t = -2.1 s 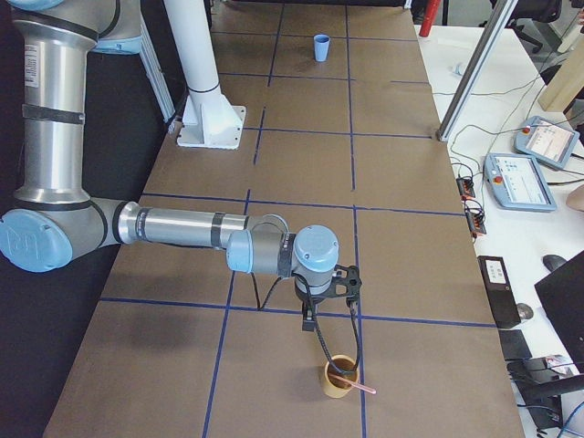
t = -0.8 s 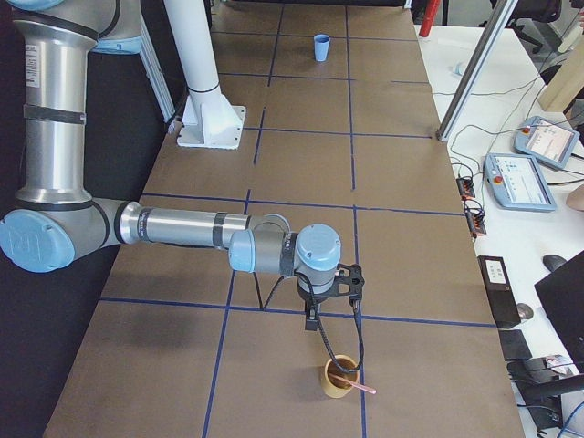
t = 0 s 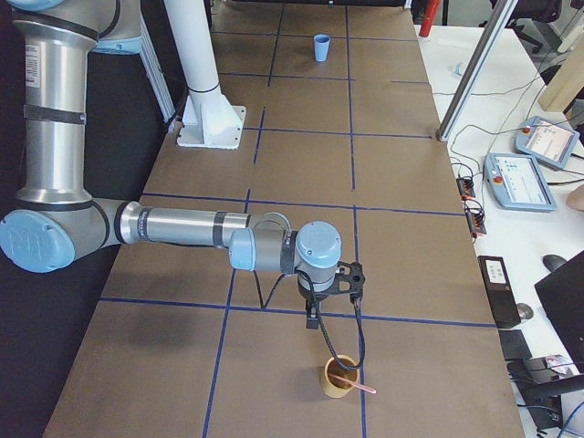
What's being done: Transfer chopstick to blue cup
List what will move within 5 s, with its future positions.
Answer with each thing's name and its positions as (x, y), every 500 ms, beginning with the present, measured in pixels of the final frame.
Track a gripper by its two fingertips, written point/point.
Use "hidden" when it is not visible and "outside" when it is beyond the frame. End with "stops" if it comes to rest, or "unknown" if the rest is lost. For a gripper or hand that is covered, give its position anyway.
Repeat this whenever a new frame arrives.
blue cup: (321, 47) (321, 47) (321, 47) (321, 47) (321, 48) (321, 51) (317, 66) (313, 94) (312, 113) (313, 118) (313, 120)
robot's left gripper: (327, 13)/(327, 20) (321, 28)/(322, 35) (319, 34)/(320, 41) (319, 38)/(320, 44) (318, 40)/(318, 41) (321, 32)/(321, 32) (313, 58)/(314, 58) (311, 89)/(311, 90) (310, 107)/(310, 108) (311, 111)/(311, 112) (311, 108)/(312, 114)
robot's right gripper: (315, 287)/(313, 320) (316, 285)/(315, 318) (317, 284)/(316, 318) (317, 284)/(316, 318) (317, 284)/(316, 317) (325, 275)/(326, 308) (326, 275)/(328, 308) (327, 285)/(328, 318) stops

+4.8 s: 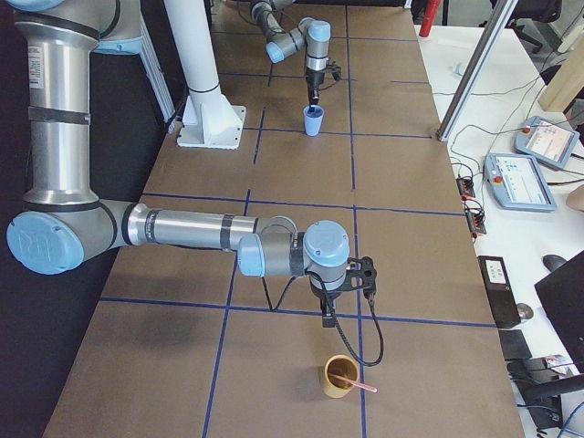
pink chopstick: (351, 382) (351, 382) (351, 382) (351, 382) (351, 382) (351, 382) (351, 382) (351, 382) (351, 380) (350, 371) (350, 361)
robot's left gripper: (311, 110)/(312, 113) (312, 100)/(315, 109) (310, 74)/(313, 82) (311, 52)/(313, 61) (310, 45)/(312, 54) stops
robot's right gripper: (327, 285)/(329, 318) (327, 284)/(329, 318) (324, 291)/(325, 325) (335, 316)/(334, 352) (346, 346)/(342, 385) (356, 365)/(348, 404) (360, 373)/(350, 412) (363, 372)/(354, 410) (365, 377)/(360, 402) (376, 376)/(375, 379) (368, 363)/(368, 367)

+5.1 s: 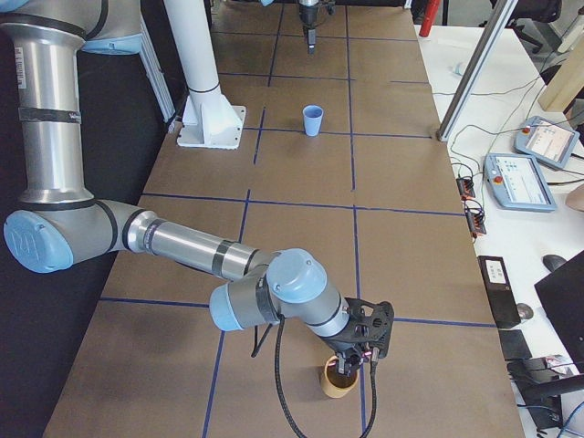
pink chopstick: (349, 359) (372, 280) (382, 205) (367, 137) (353, 107) (340, 94) (329, 86) (326, 96) (324, 105) hidden hidden
robot's left gripper: (307, 45)/(311, 54) (307, 46)/(310, 55) (307, 44)/(310, 54) (317, 31)/(317, 42) (328, 11)/(326, 23) (334, 2)/(332, 14) (334, 1)/(332, 13) outside/(332, 12) outside/(333, 11) outside/(333, 10) outside/(336, 0)
robot's right gripper: (367, 355)/(366, 359) (397, 285)/(397, 288) (404, 188)/(404, 190) (382, 115)/(382, 117) (357, 77)/(357, 79) (340, 72)/(340, 73) (337, 76)/(337, 78) (330, 82)/(330, 84) (328, 83)/(328, 88) (333, 76)/(333, 91) (347, 101)/(351, 120)

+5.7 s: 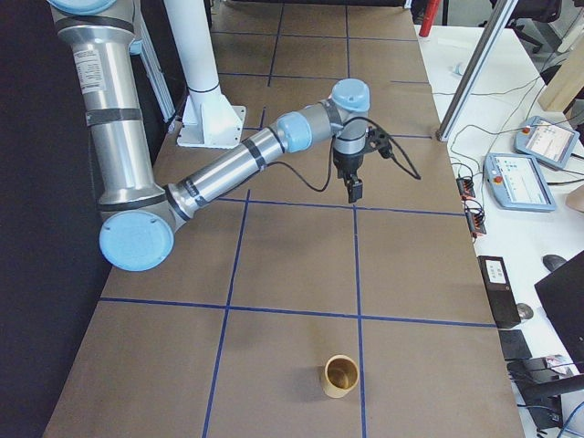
robot's left gripper: outside outside outside outside outside outside/(321, 1) outside outside stops
robot's right gripper: (337, 198)/(346, 223) (323, 254)/(328, 283) (318, 265)/(319, 296) (319, 267)/(318, 299) (319, 269)/(317, 301) (319, 270)/(318, 302) (318, 271)/(316, 304) (318, 272)/(316, 305) (319, 274)/(316, 307) (317, 287)/(313, 320) (314, 295)/(309, 329)

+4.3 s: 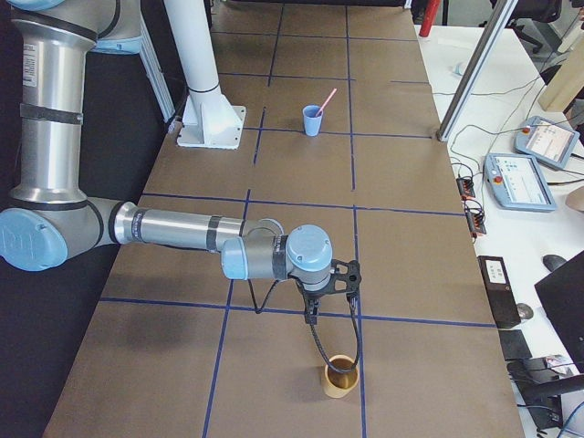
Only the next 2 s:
robot's right gripper: (317, 281)/(314, 314) (315, 294)/(310, 328) (313, 294)/(307, 329) stops

